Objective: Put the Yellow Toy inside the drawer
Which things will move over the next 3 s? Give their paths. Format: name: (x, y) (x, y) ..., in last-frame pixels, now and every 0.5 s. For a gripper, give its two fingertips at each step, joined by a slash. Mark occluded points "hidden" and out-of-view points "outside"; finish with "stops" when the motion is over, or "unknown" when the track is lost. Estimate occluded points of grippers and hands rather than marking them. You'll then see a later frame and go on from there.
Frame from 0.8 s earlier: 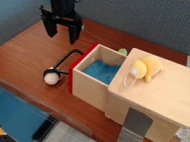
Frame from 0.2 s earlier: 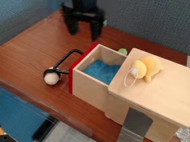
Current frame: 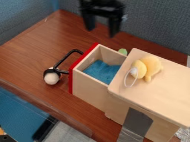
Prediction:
yellow plush toy: (146, 68) (146, 68) (146, 68) (142, 67) (126, 60) (103, 58) (100, 61)
black robot gripper: (90, 30)/(113, 37) (119, 44)/(141, 55) (135, 58)/(156, 72) (131, 67)/(148, 80) (118, 60)/(133, 69) (96, 58)/(109, 67) (90, 61)/(108, 70)

